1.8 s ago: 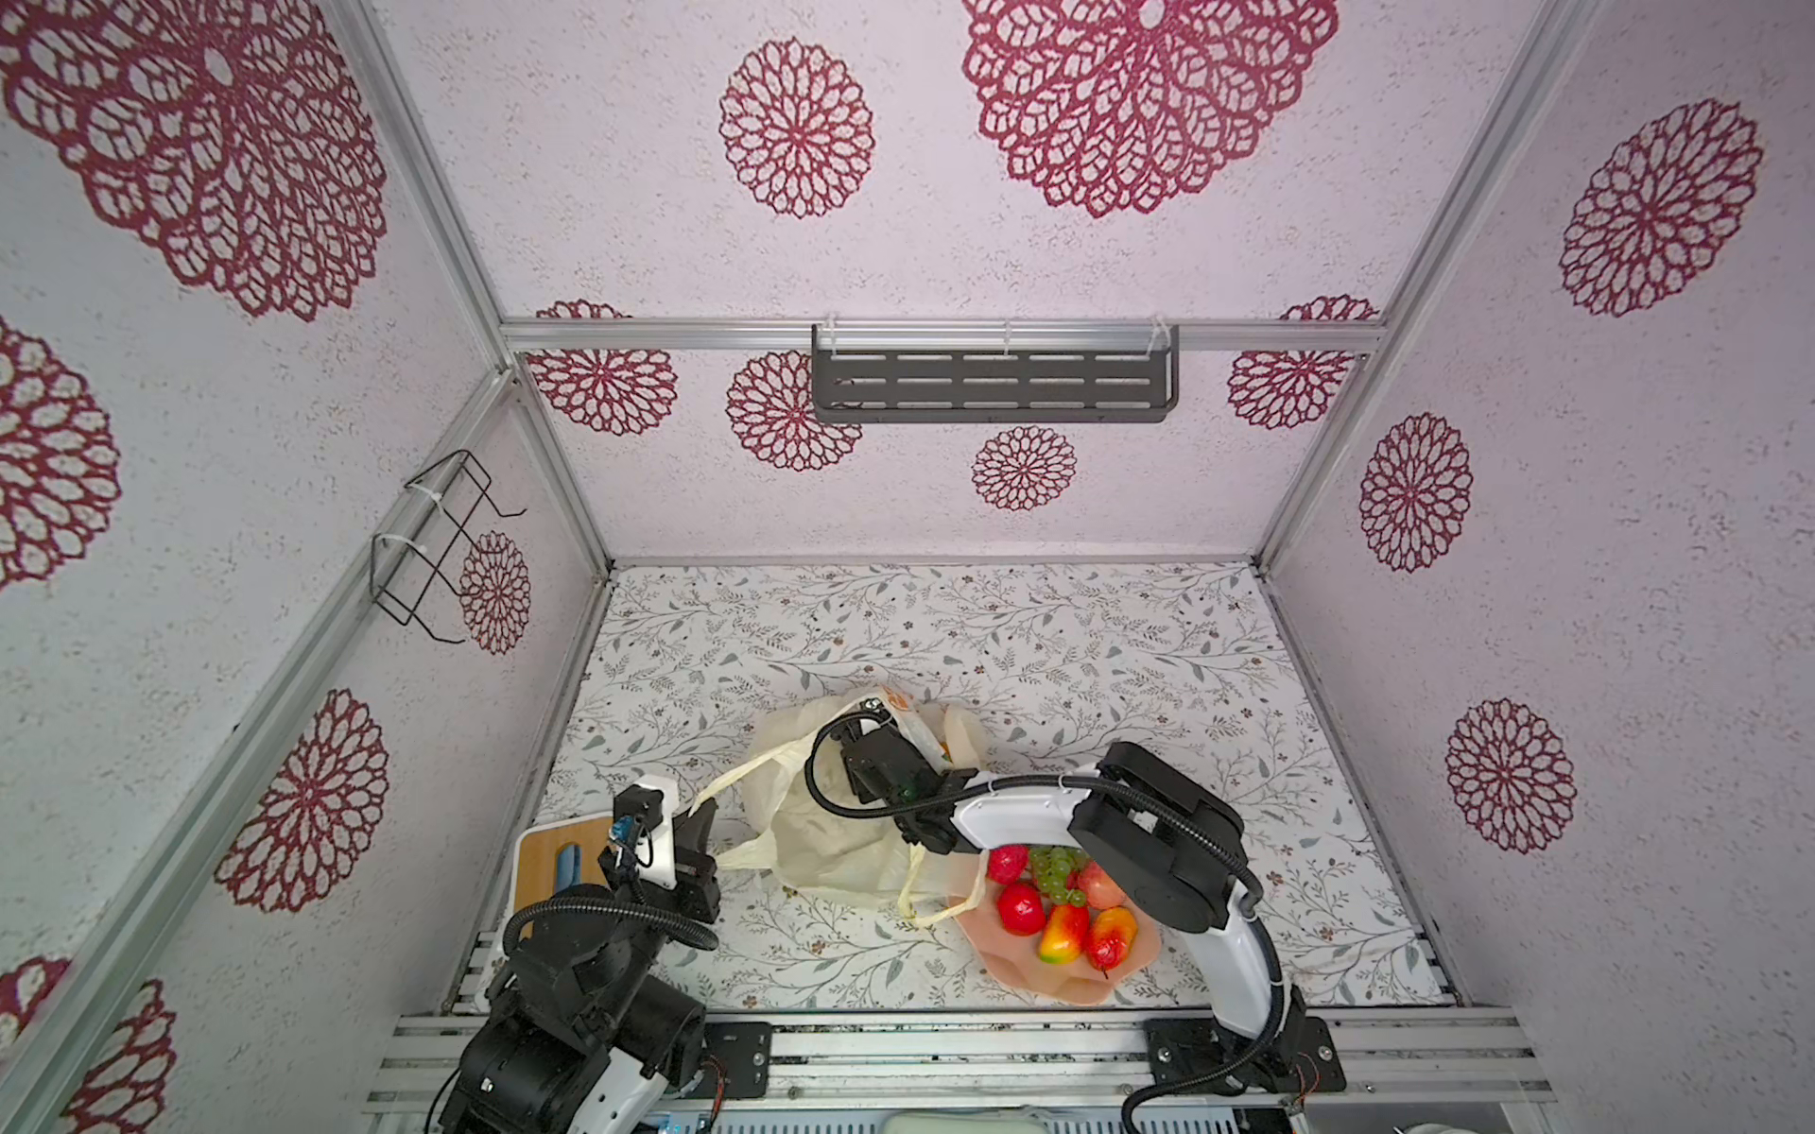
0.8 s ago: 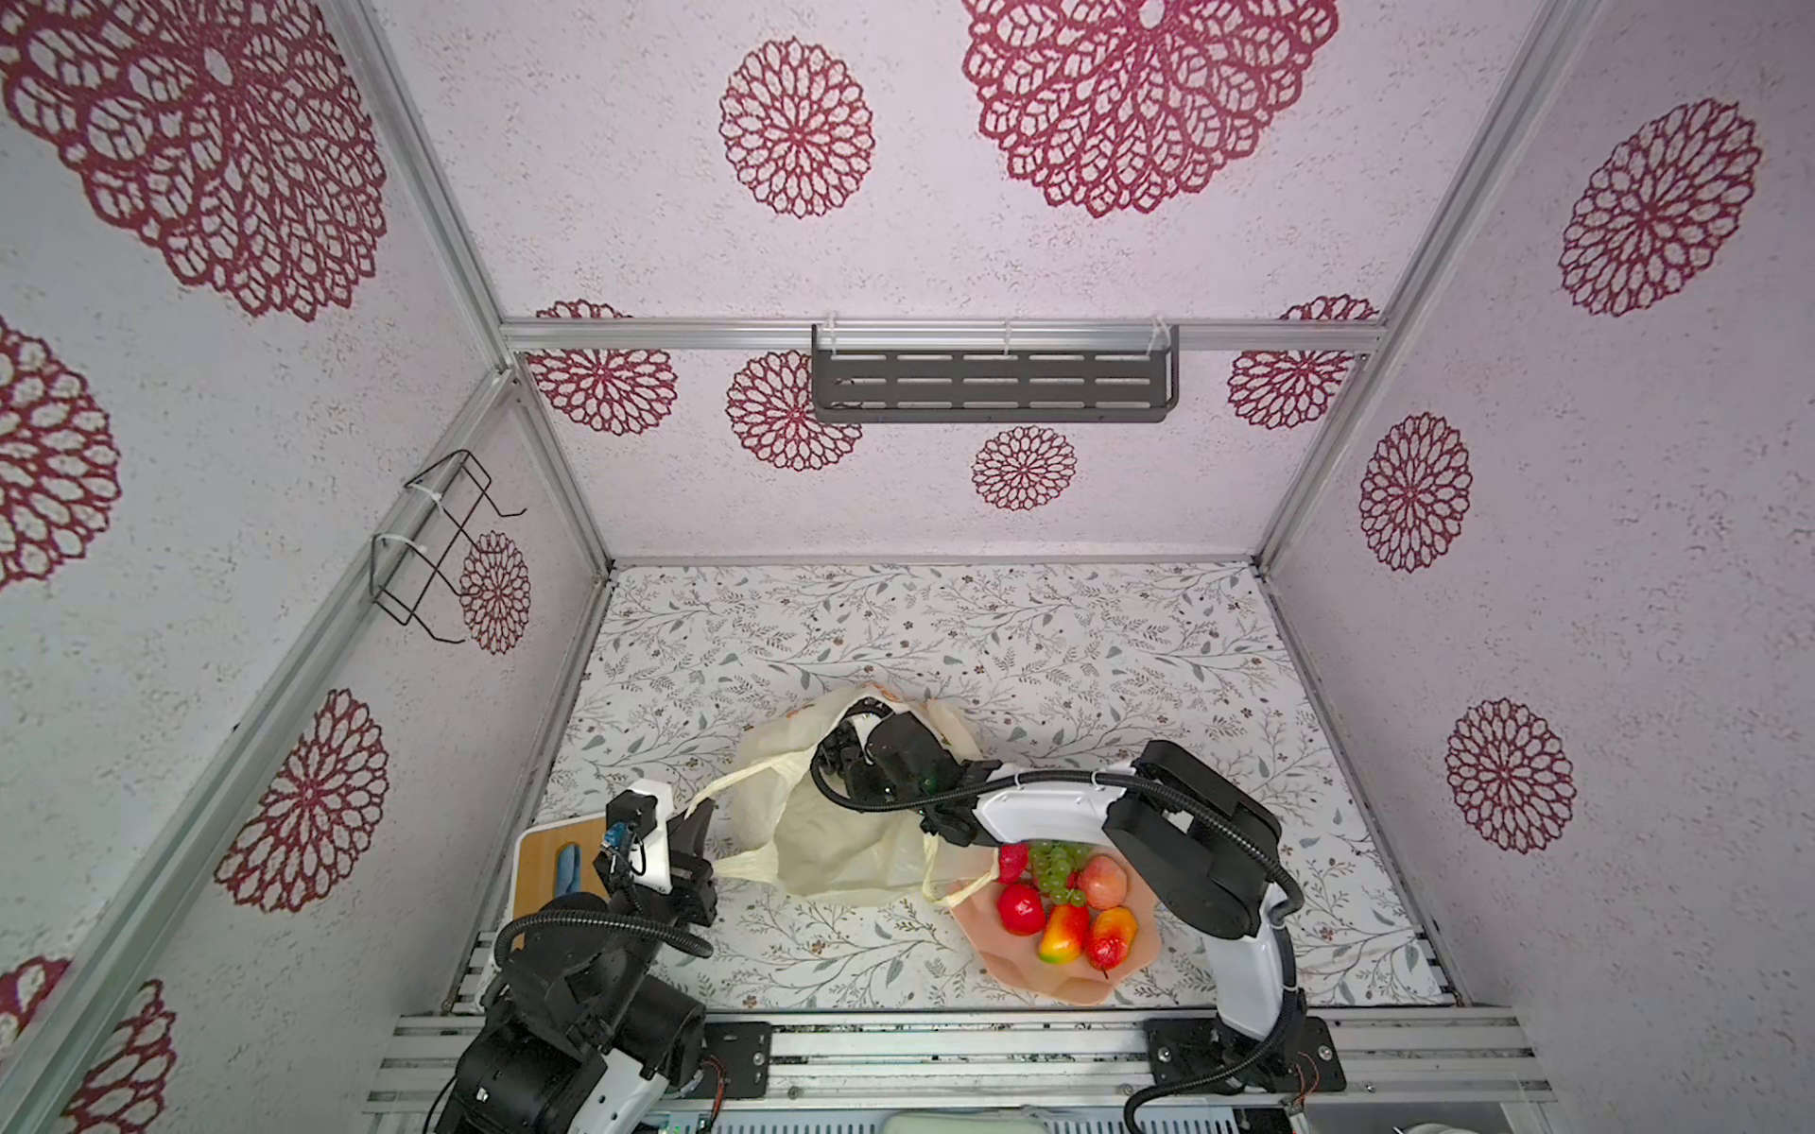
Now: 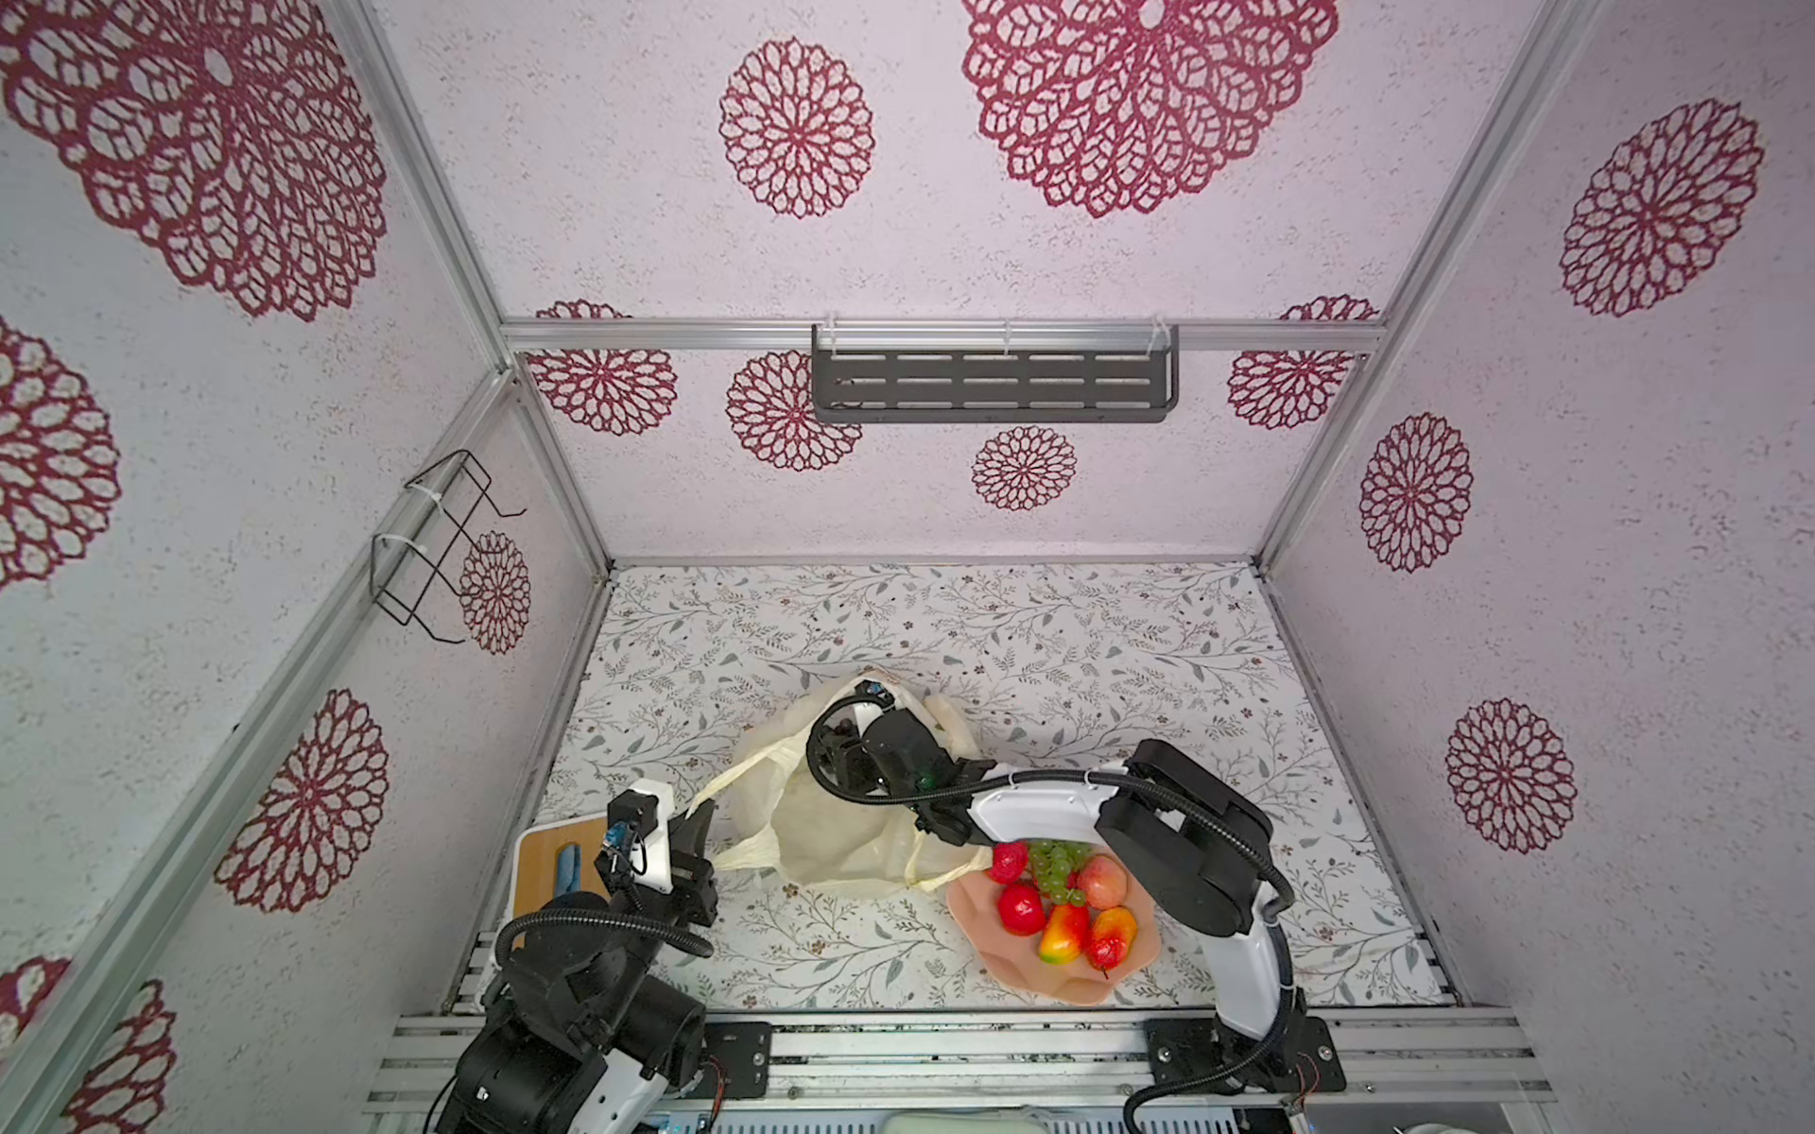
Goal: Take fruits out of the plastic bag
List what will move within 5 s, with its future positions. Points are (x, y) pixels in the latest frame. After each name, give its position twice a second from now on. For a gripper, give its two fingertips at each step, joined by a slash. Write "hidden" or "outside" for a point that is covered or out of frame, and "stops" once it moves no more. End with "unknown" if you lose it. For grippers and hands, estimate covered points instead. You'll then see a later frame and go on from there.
bunch of dark grapes: hidden hidden hidden (842, 764) (837, 758) (828, 768) (809, 775) (797, 781) (780, 794) (801, 780) (855, 753)
robot's left gripper: (708, 803)/(710, 804) (719, 804)/(721, 805) (715, 803)/(717, 803) (714, 803)/(716, 803) (709, 801)/(712, 802) (694, 798)/(696, 798) (655, 797)/(658, 797) (643, 797)/(646, 796) stops
robot's right gripper: (827, 739)/(858, 724) (837, 734)/(858, 725) (844, 751)/(848, 749) (844, 749)/(845, 748) (826, 737)/(827, 736) (814, 741)/(814, 740) (807, 760)/(807, 759) (807, 778)/(808, 777) (791, 784)/(792, 784) (815, 773)/(815, 772) (857, 741)/(857, 740)

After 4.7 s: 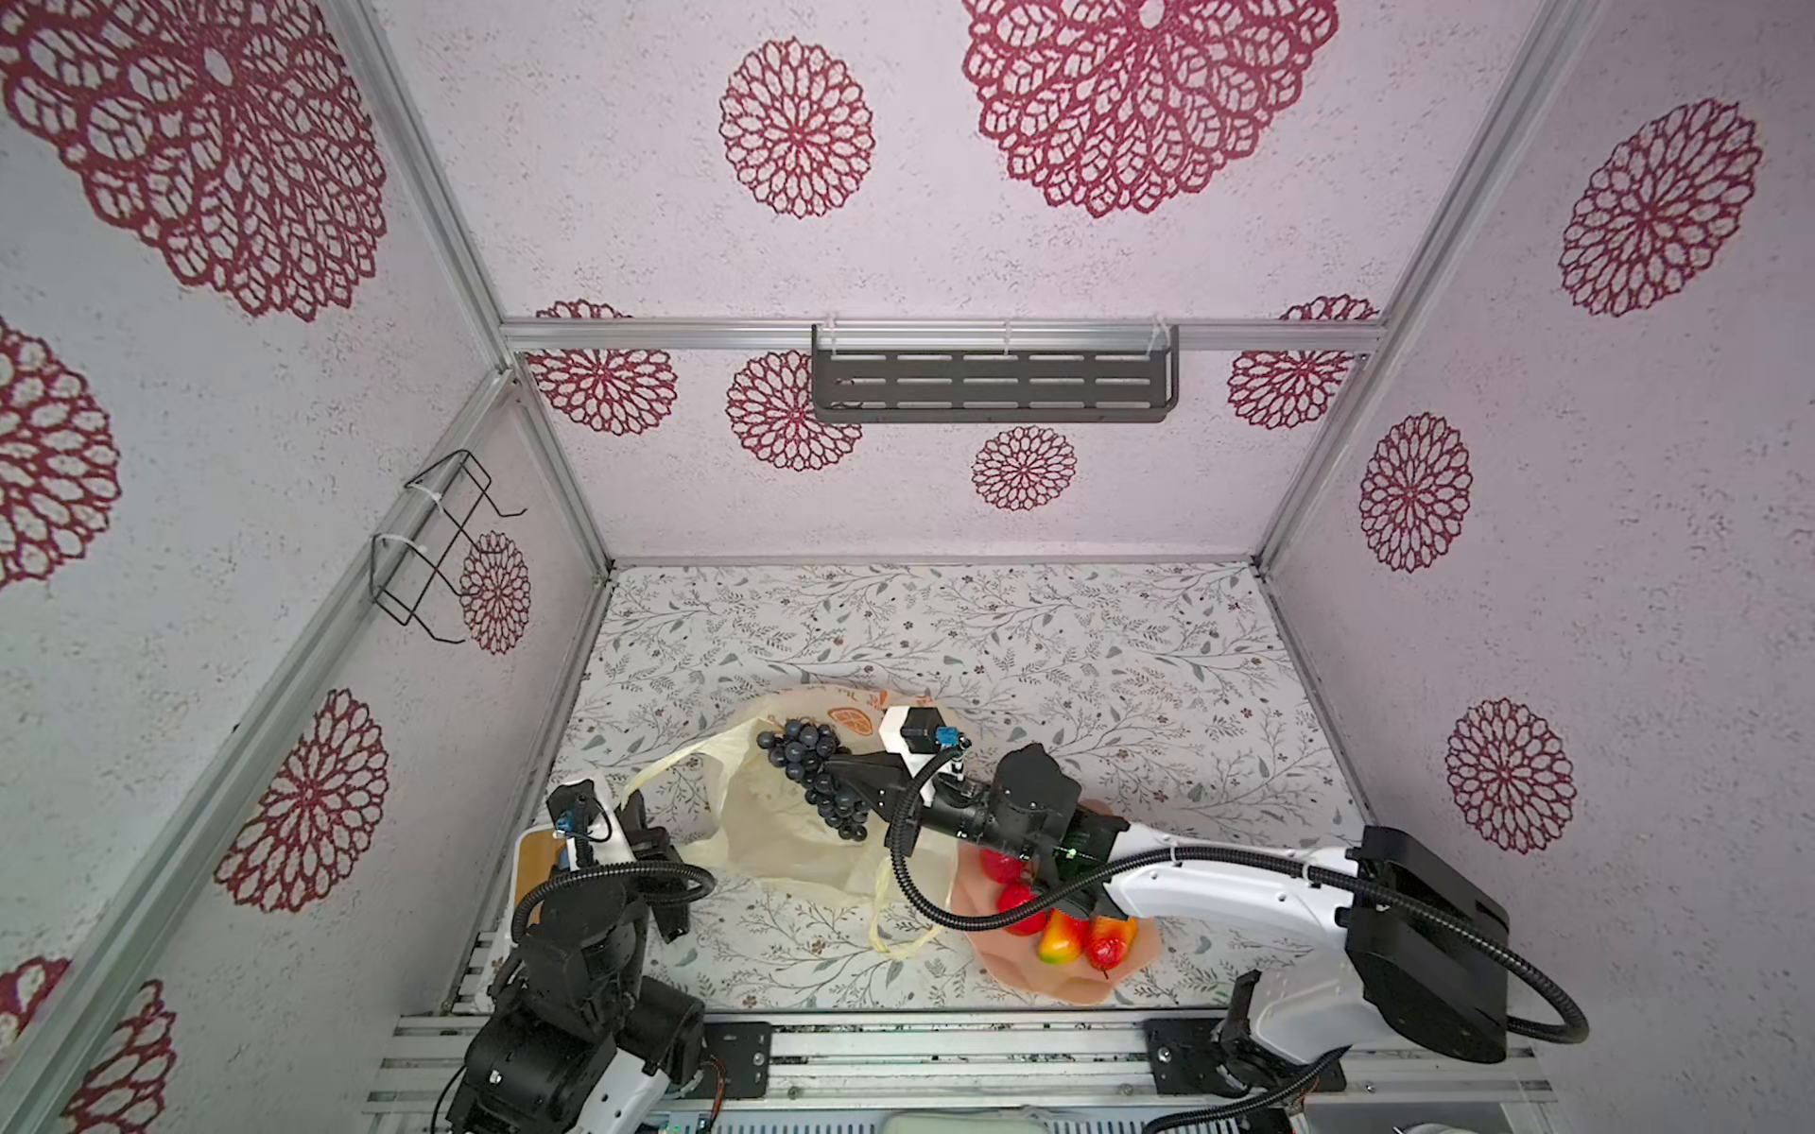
cream plastic bag: (828, 799) (825, 799) (825, 799) (827, 799) (828, 799) (828, 799) (828, 799) (828, 799) (817, 806) (752, 848) (750, 837)
bunch of dark grapes: (814, 768) (882, 743) (990, 794) (1039, 847) (1077, 891) (1057, 898) (1041, 901) (1024, 926) stops
robot's left gripper: (636, 797)/(638, 796) (633, 797)/(636, 797) (631, 797)/(633, 797) (633, 797)/(635, 797) (635, 797)/(638, 797) (633, 798)/(636, 797) (633, 798)/(636, 797) (633, 798)/(636, 797) (595, 800)/(635, 789) (574, 779)/(623, 766) (584, 792)/(637, 773)
robot's right gripper: (829, 761)/(829, 760) (897, 735)/(897, 735) (1003, 789)/(1003, 788) (1063, 860)/(1064, 859) (1089, 887)/(1090, 886) (1064, 887)/(1067, 884) (1034, 880)/(1039, 874) (1012, 886)/(1033, 864) (958, 859)/(982, 831) (810, 787)/(836, 760) (743, 837)/(758, 809)

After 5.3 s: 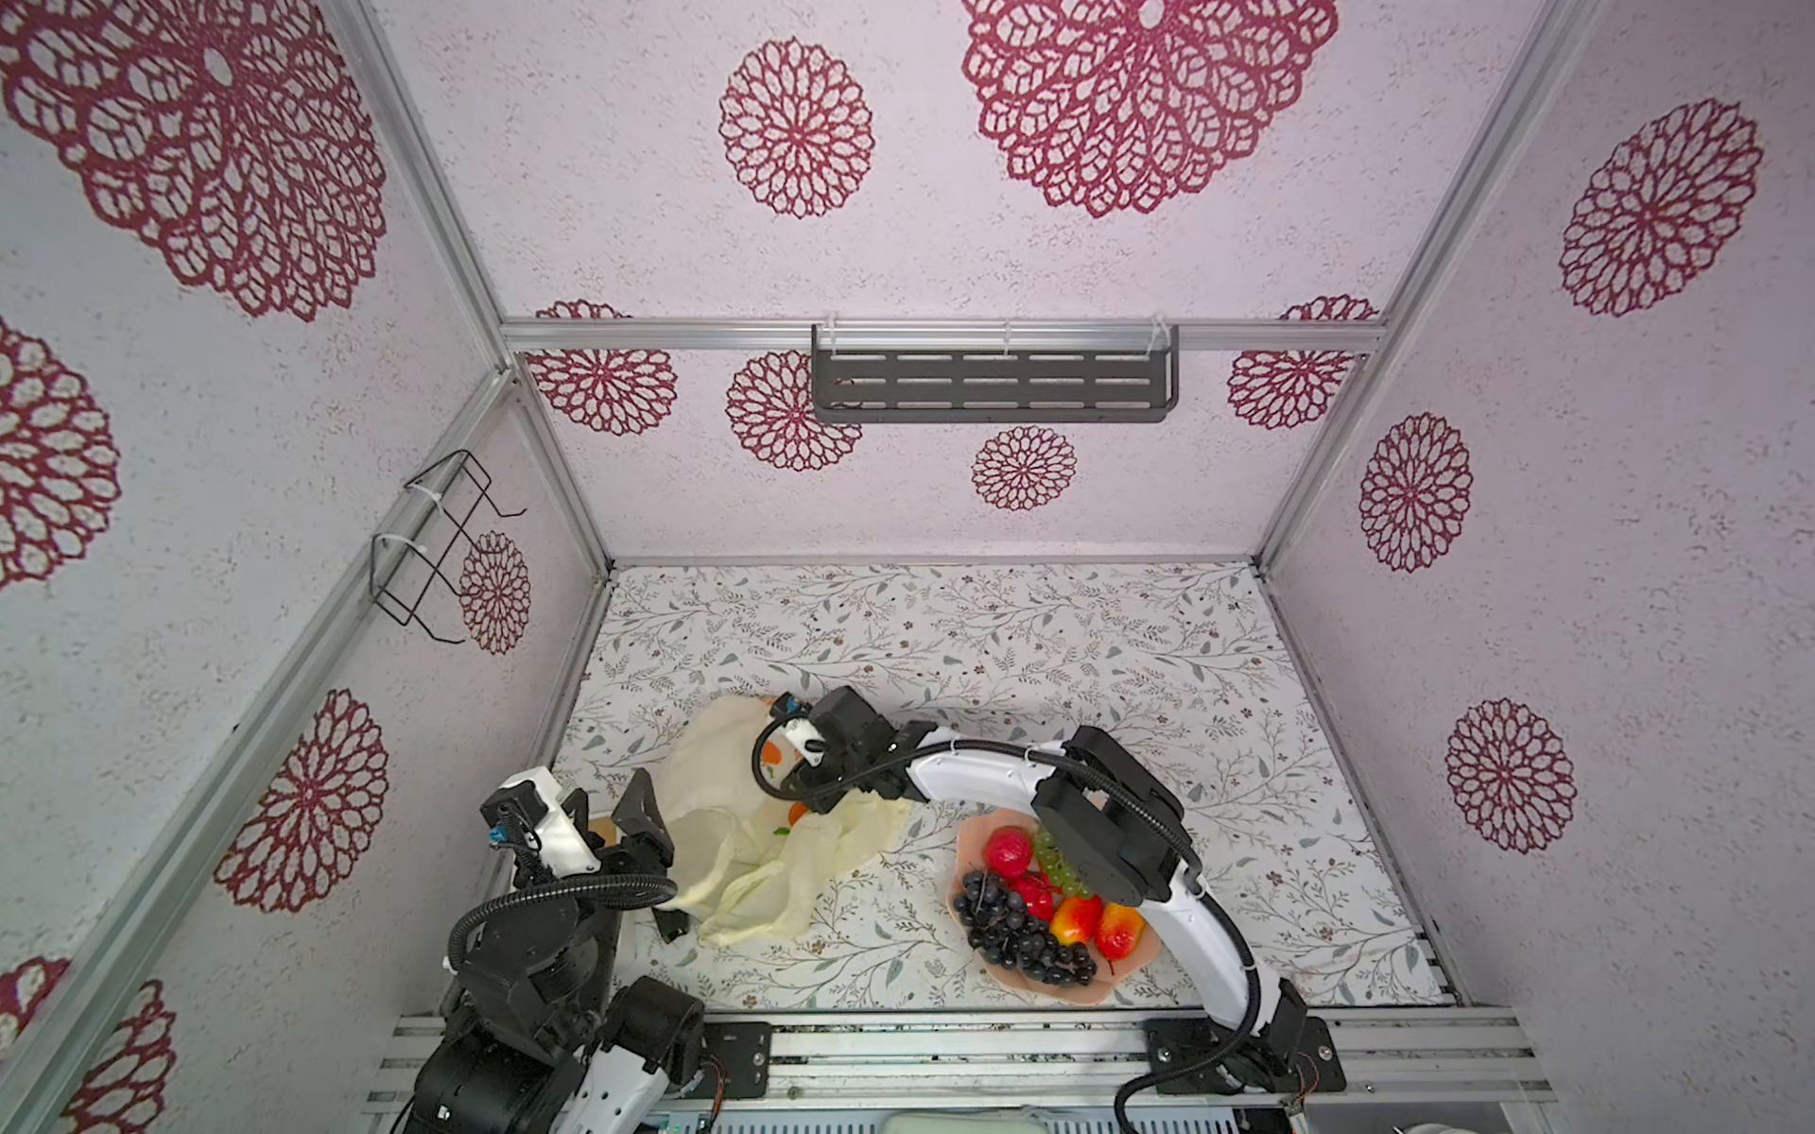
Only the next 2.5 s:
cream plastic bag: (766, 816) (839, 689) stops
robot's left gripper: (584, 793)/(643, 774) (596, 764)/(657, 743) (573, 743)/(630, 709) (583, 757)/(637, 729) (621, 725)/(682, 708) (606, 703)/(675, 679)
robot's right gripper: (787, 781)/(806, 759) (869, 668)/(895, 648) (1002, 639)/(1051, 621) (1169, 735)/(1230, 734) (1175, 740)/(1238, 740) (1173, 721)/(1246, 725)

